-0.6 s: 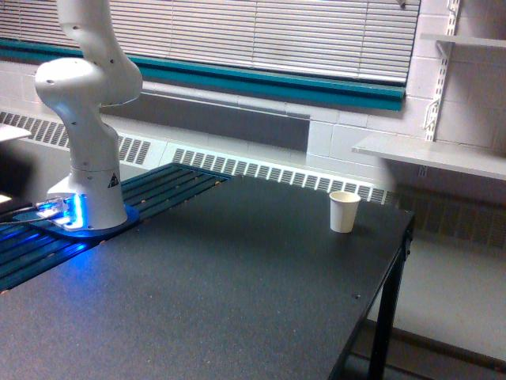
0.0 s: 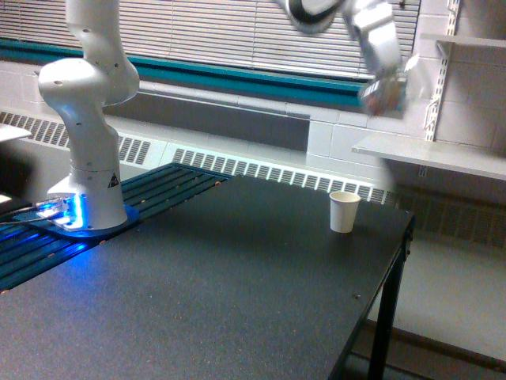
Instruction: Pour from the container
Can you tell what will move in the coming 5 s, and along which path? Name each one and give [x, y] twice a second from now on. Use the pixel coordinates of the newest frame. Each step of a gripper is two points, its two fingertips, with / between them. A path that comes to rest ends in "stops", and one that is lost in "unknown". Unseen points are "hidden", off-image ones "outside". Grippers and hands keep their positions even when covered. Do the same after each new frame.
clear plastic cup: [391, 89] [376, 116] [362, 144] [343, 161] [326, 167] [322, 169] [323, 173] [330, 172] stops
colorful wrapped candies: [380, 100] [365, 126] [350, 153] [331, 170] [315, 175] [310, 176] [311, 180] [319, 178] [330, 187] [341, 196] [347, 201]
gripper: [395, 88]/[394, 88] [346, 172]/[345, 171] [357, 157]/[355, 157] [340, 165]/[337, 166] [323, 170]/[320, 171] [319, 171]/[317, 172] [321, 175]/[318, 176] [328, 174]/[326, 175] stops

